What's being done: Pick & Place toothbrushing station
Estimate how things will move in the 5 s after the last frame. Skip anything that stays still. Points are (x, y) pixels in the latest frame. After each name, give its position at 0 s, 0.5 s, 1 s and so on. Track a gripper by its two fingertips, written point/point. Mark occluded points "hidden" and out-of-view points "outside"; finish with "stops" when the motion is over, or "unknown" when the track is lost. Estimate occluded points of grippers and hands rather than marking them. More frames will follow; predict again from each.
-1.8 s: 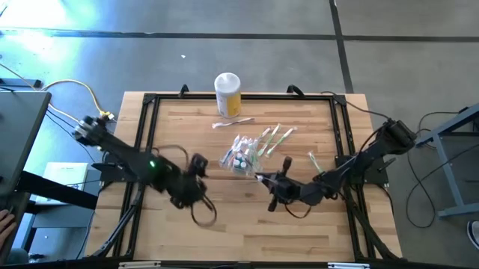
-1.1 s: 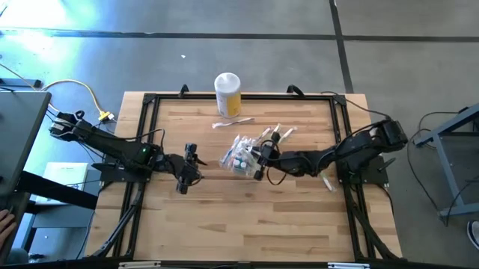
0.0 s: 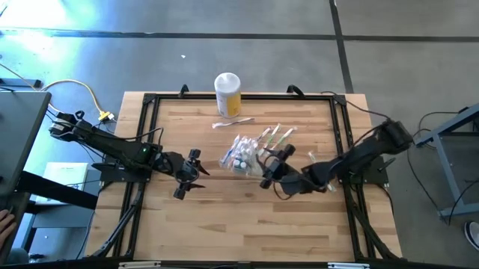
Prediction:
wrapped green toothbrush: (321, 171) (321, 171) (321, 171) (321, 171) (321, 171) (320, 172) (291, 182) (262, 192) (247, 195) (241, 195) (235, 192)
robot's left gripper: (210, 176)/(206, 187) (208, 178)/(204, 189) (212, 178)/(207, 189) (211, 178)/(206, 189) (211, 179)/(206, 190) (212, 175)/(208, 186) (211, 182)/(207, 193) (218, 183)/(214, 194) (238, 190)/(233, 202) (240, 190)/(235, 202) (238, 195)/(238, 196)
robot's right gripper: (256, 159)/(263, 149) (291, 166)/(298, 160) (311, 169)/(319, 165) (316, 170)/(324, 166) (317, 170)/(325, 167) (319, 169)/(319, 169) (294, 182)/(294, 182) (259, 200)/(259, 200) (241, 196)/(241, 196) stops

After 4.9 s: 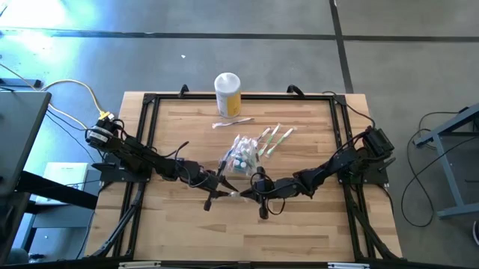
clear plastic toothbrush holder: (242, 158) (242, 158) (242, 158) (242, 159) (240, 160) (238, 162) (235, 163) (231, 165) (227, 166) stops
wrapped green toothbrush: (237, 194) (228, 183) (219, 172) (212, 163) (214, 161) (216, 160) (216, 160) (214, 162) stops
wrapped pale toothbrush: (251, 157) (251, 157) (251, 157) (250, 157) (249, 158) (247, 158) (244, 159) (240, 161) (236, 162) stops
robot's left gripper: (238, 193)/(237, 197) (237, 195)/(237, 196) (227, 188)/(227, 188) (212, 155)/(212, 156) (221, 148)/(221, 148) (220, 153)/(220, 153) (213, 158)/(213, 158) (206, 164)/(206, 165) stops
robot's right gripper: (240, 195)/(240, 195) (242, 195)/(242, 194) (248, 190)/(250, 184) (250, 189)/(252, 182) (249, 187)/(252, 181) (250, 188)/(252, 182) (254, 188)/(256, 183) (260, 185)/(263, 179) (253, 185)/(255, 180) (252, 179)/(253, 173) (267, 160)/(270, 150)

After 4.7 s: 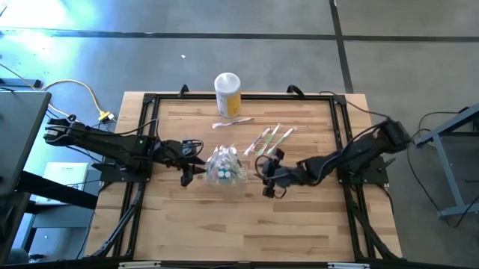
wrapped green toothbrush: (281, 141) (281, 141) (281, 141) (281, 141) (279, 141) (277, 143) (274, 152) (260, 168) (245, 172) (240, 164) (237, 162)
robot's left gripper: (206, 164)/(207, 171) (206, 157)/(207, 164) (202, 149)/(203, 157) (202, 140)/(203, 149) (199, 129)/(201, 138) (198, 136)/(200, 145) (199, 149)/(200, 157) stops
robot's right gripper: (254, 175)/(256, 167) (274, 154)/(276, 145) (275, 145)/(276, 136) (275, 146)/(275, 137) (274, 148)/(274, 139) (275, 152)/(276, 146) (274, 153)/(275, 153) (260, 170)/(260, 169) (244, 167)/(244, 167) (236, 162)/(236, 162) (235, 162)/(236, 162)

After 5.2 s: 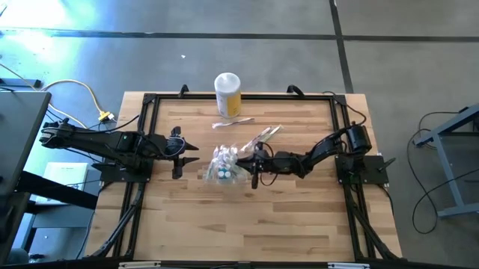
wrapped green toothbrush: (266, 139) (266, 139) (266, 139) (266, 139) (266, 139) (266, 139) (264, 138) (264, 139) (267, 146) (262, 157) (250, 175)
wrapped purple toothbrush: (256, 140) (256, 140) (256, 140) (256, 140) (256, 140) (256, 140) (254, 139) (251, 137) (251, 131) stops
robot's left gripper: (200, 150)/(200, 158) (200, 150)/(200, 158) (199, 150)/(200, 158) (199, 149)/(200, 158) (199, 149)/(200, 157) (199, 149)/(199, 157) (198, 148)/(199, 157) (198, 148)/(199, 157) (198, 149)/(198, 157) (209, 164)/(207, 172) (230, 171)/(228, 181)
robot's right gripper: (236, 164)/(236, 163) (238, 169)/(240, 160) (247, 165)/(249, 155) (263, 144)/(267, 134) (265, 144)/(267, 134) (263, 146)/(264, 137) (263, 144)/(265, 135) (266, 147)/(266, 145) (266, 147)/(266, 147) (266, 153)/(266, 153) (255, 180)/(255, 179)

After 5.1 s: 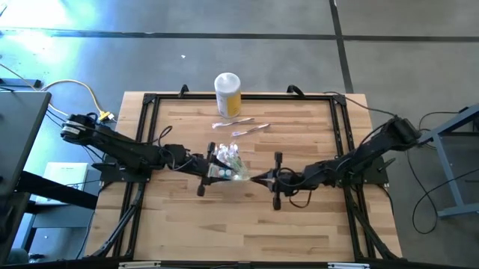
wrapped green toothbrush: (248, 179) (240, 173) (239, 170) (239, 170) (239, 170) (238, 173) (224, 174) (210, 171) (208, 166) stops
robot's left gripper: (233, 171)/(230, 181) (236, 169)/(234, 178) (236, 170)/(234, 180) (239, 172)/(237, 182) (241, 171)/(239, 178) (239, 175)/(239, 175) (219, 179)/(219, 179) (210, 168)/(210, 169) stops
robot's right gripper: (251, 180)/(251, 180) (242, 174)/(242, 174) (241, 170)/(241, 170) (241, 170)/(241, 170) (241, 170)/(241, 170) (244, 172)/(244, 168) (251, 179)/(254, 167) stops

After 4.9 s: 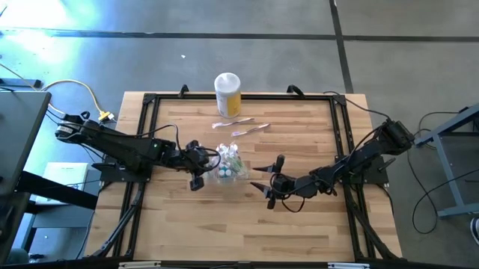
robot's left gripper: (212, 168)/(213, 169) (213, 168)/(213, 170) (212, 161)/(213, 169) (211, 155)/(212, 164) (211, 143)/(211, 153) (204, 115)/(206, 124) (222, 106)/(223, 113) (239, 115)/(239, 122) (244, 115)/(244, 122) (241, 118)/(241, 124) (241, 126)/(240, 133)
robot's right gripper: (251, 182)/(253, 170) (251, 183)/(253, 170) (251, 180)/(254, 168) (256, 169)/(261, 158) (257, 165)/(262, 154) (255, 166)/(259, 154) (254, 166)/(260, 155) (256, 174)/(261, 162) (261, 178)/(266, 166) stops

